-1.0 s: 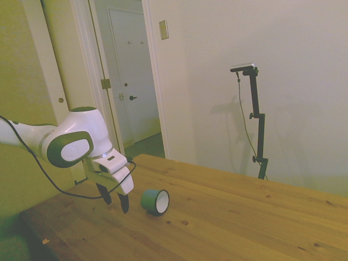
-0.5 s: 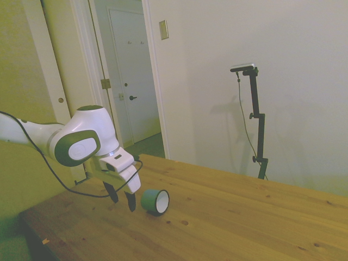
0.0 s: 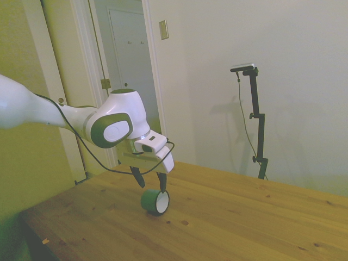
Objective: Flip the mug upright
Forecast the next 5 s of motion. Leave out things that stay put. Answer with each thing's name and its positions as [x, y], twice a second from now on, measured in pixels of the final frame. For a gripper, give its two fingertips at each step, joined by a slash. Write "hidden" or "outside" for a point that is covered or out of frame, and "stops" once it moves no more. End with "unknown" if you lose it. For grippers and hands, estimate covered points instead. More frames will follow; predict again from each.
green enamel mug: [155, 202] [155, 202] [155, 202] [155, 202] [154, 202] [154, 201] [152, 201] [148, 199] [145, 197] [145, 193] [148, 187]
gripper: [160, 190]/[142, 185] [170, 188]/[150, 182] [179, 196]/[159, 186] [173, 200]/[155, 188] [161, 200]/[146, 186] [152, 198]/[138, 184] [150, 197]/[136, 183] [148, 195]/[140, 186] [145, 190]/[143, 188] [142, 183]/[142, 183] [148, 177]/[148, 177]

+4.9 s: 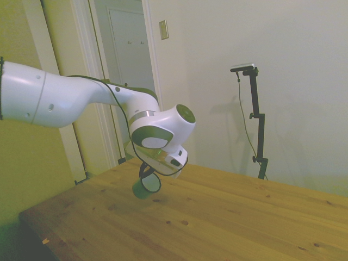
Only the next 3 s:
green enamel mug: [147, 186] [153, 193] [159, 200] [163, 205] [165, 208] [167, 209] [167, 210]
gripper: [145, 177]/[145, 177] [149, 182]/[149, 182] [153, 189]/[153, 189] [155, 194]/[154, 194] [157, 195]/[157, 195] [158, 194]/[156, 194] [158, 185]/[148, 185]

